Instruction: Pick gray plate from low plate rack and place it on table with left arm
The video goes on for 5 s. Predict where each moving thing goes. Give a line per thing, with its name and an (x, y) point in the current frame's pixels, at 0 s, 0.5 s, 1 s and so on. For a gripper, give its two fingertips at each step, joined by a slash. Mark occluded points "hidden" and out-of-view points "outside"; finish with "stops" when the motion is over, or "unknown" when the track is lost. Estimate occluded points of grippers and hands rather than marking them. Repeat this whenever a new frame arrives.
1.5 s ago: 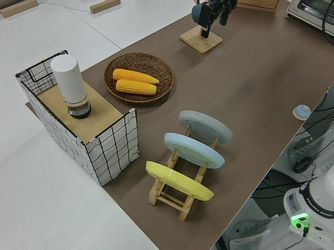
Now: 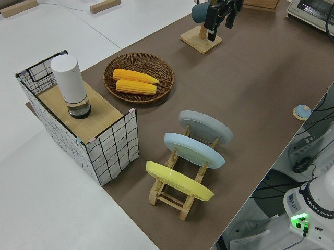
gray plate: (206, 128) (206, 128) (206, 128) (206, 128) (206, 128) (206, 128) (206, 127) (206, 127) (206, 118) (215, 104) (225, 89)
black robot gripper: (211, 40)/(229, 27) (217, 51)/(234, 37) (221, 64)/(237, 49) (211, 86)/(225, 71) (202, 109)/(214, 93) (195, 126)/(204, 112) (197, 126)/(203, 117) (199, 125)/(201, 121) (200, 116)/(202, 112) (207, 102)/(209, 98) (215, 89)/(217, 85)

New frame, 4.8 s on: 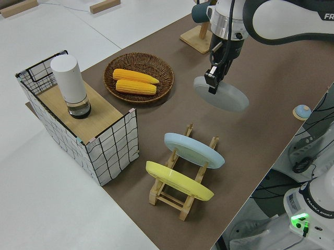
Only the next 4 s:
gray plate: (221, 94) (232, 81) (234, 83) (234, 90) (233, 95) (232, 100) (232, 101) stops
black robot gripper: (212, 93)/(214, 89) (221, 82)/(223, 78) (221, 84)/(223, 80) (219, 89)/(221, 85) (218, 94)/(219, 91) (217, 100)/(218, 96) (213, 100)/(218, 94) (208, 99)/(217, 88) (202, 97)/(217, 83)

